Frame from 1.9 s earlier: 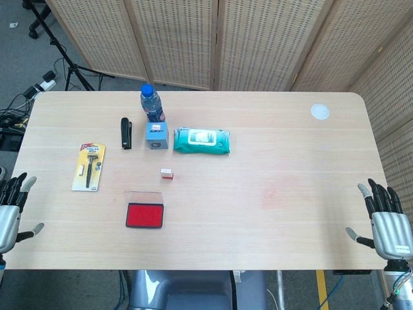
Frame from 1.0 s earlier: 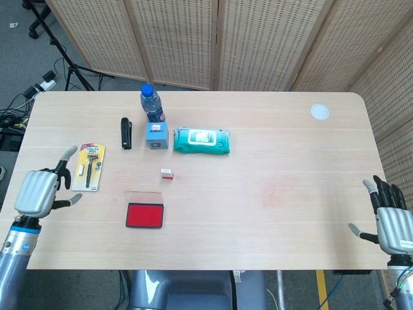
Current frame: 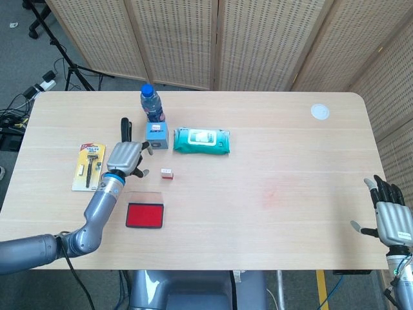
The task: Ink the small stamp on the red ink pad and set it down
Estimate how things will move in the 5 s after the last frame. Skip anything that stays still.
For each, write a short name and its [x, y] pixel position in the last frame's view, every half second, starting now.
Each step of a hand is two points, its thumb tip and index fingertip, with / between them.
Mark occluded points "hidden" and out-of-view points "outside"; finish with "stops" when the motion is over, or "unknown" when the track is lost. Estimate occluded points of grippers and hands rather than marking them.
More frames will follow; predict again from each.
small white and red stamp: [167, 174] [167, 174] [167, 174] [167, 174] [167, 174] [168, 170] [151, 162] [132, 179] [130, 210] [134, 216] [137, 214]
left robot hand: [148, 170]/[152, 154] [156, 175]/[159, 160] [161, 176]/[164, 164] [163, 174]/[165, 166] [165, 177]/[167, 170] [166, 172]/[167, 165] [146, 165]/[149, 157] [126, 180]/[129, 173] [125, 210]/[129, 203] [130, 217]/[135, 211] [134, 216]/[139, 210]

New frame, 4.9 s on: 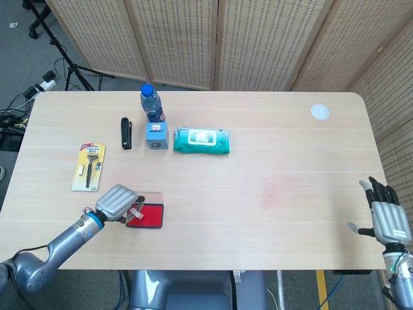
small white and red stamp: [137, 214] [140, 215] [140, 215] [141, 216] [141, 216] [140, 216] [136, 215] [106, 200] [93, 202] [96, 203] [100, 203]
left robot hand: [134, 216]/[139, 210] [136, 218]/[141, 211] [137, 218]/[142, 212] [138, 219]/[143, 213] [138, 219]/[143, 213] [137, 219]/[143, 213] [132, 217]/[138, 211] [103, 202]/[106, 196] [90, 203]/[93, 196] [93, 204]/[96, 198] [97, 205]/[99, 198]

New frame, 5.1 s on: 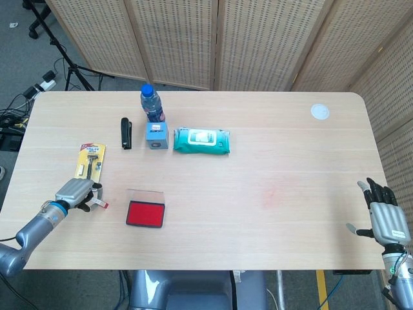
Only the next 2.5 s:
left robot hand: [97, 205]/[99, 198] [97, 204]/[102, 196] [96, 205]/[102, 195] [88, 204]/[96, 187] [64, 201]/[68, 161] [51, 201]/[39, 154]
right robot hand: [347, 224]/[358, 182] [347, 224]/[358, 182] [347, 224]/[359, 182] [347, 224]/[357, 182] [346, 223]/[359, 179] [348, 219]/[364, 176]

